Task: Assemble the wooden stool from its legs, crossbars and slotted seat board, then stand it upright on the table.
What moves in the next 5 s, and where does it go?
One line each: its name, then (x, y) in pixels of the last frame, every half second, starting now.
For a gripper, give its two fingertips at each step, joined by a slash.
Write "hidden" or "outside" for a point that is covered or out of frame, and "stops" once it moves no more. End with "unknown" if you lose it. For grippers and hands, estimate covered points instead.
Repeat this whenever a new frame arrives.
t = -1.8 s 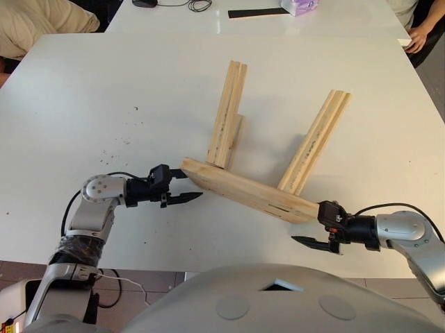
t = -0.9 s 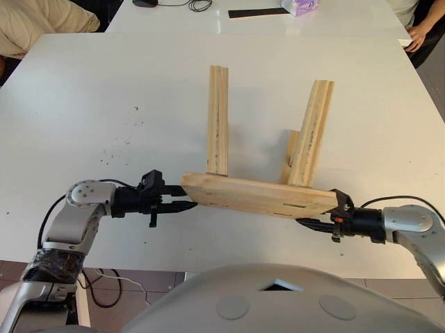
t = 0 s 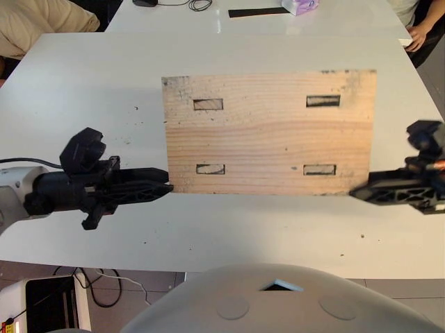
wooden stool: (266, 131) (263, 99) (261, 88) (260, 112) (259, 126) (259, 126) (260, 130) (260, 142) (261, 150) (264, 151) (269, 150)
left gripper: (172, 178)/(174, 187) (177, 141)/(179, 142) (183, 93)/(187, 90) (187, 87)/(191, 84) (178, 119)/(187, 140) (185, 146)/(195, 179) (203, 158)/(211, 187) (212, 173)/(217, 193) (209, 182)/(214, 198) (204, 181)/(211, 194) (200, 178)/(209, 185)
right gripper: (353, 182)/(348, 193) (348, 125)/(349, 121) (323, 112)/(323, 101) (309, 128)/(303, 124) (324, 141)/(318, 157) (322, 160)/(312, 188) (301, 169)/(290, 194) (295, 182)/(286, 200) (299, 193)/(291, 209) (309, 195)/(302, 208) (321, 194)/(318, 201)

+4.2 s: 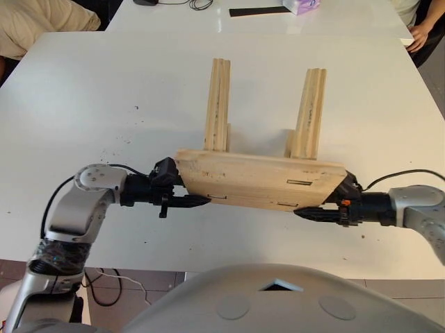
wooden stool: (261, 151) (266, 150) (271, 150) (268, 130) (253, 115) (259, 125) (259, 124) (254, 123) (265, 126) (266, 127) (259, 138)
left gripper: (206, 183)/(211, 200) (202, 180)/(210, 191) (199, 177)/(208, 182) (200, 171)/(209, 175) (193, 155)/(201, 159) (190, 134)/(199, 144) (173, 137)/(186, 164) (196, 152)/(204, 185) (208, 155)/(214, 186) (211, 146)/(218, 175) (212, 170)/(218, 191)
right gripper: (301, 196)/(293, 212) (314, 194)/(308, 205) (327, 193)/(324, 198) (332, 192)/(328, 194) (334, 180)/(330, 180) (333, 171)/(327, 173) (330, 161)/(321, 173) (304, 159)/(297, 175) (296, 169)/(289, 186) (297, 170)/(289, 192) (297, 176)/(289, 195)

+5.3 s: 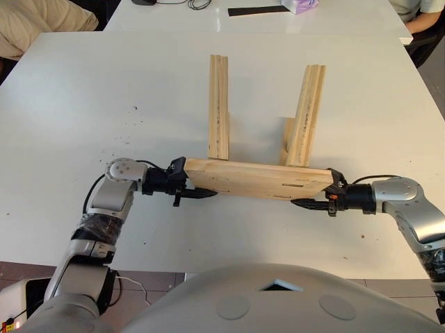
wooden stool: (259, 144) (264, 148) (276, 123) (243, 138) (231, 127) (231, 113) (232, 101) (234, 92) stops
left gripper: (212, 177)/(218, 193) (204, 184)/(213, 200) (184, 159)/(193, 162) (167, 185)/(171, 177) (174, 176)/(167, 164) (171, 178)/(168, 169) (159, 174)/(168, 169) (133, 136)/(170, 141) (138, 128)/(174, 127) (136, 123)/(169, 119) (143, 117)/(175, 113)
right gripper: (298, 187)/(291, 201) (315, 194)/(309, 208) (368, 185)/(369, 196) (330, 185)/(328, 196) (315, 182)/(311, 184) (319, 181)/(314, 181) (332, 173)/(321, 172) (365, 141)/(328, 142) (356, 124)/(318, 122) (353, 115)/(315, 115) (358, 111)/(322, 111)

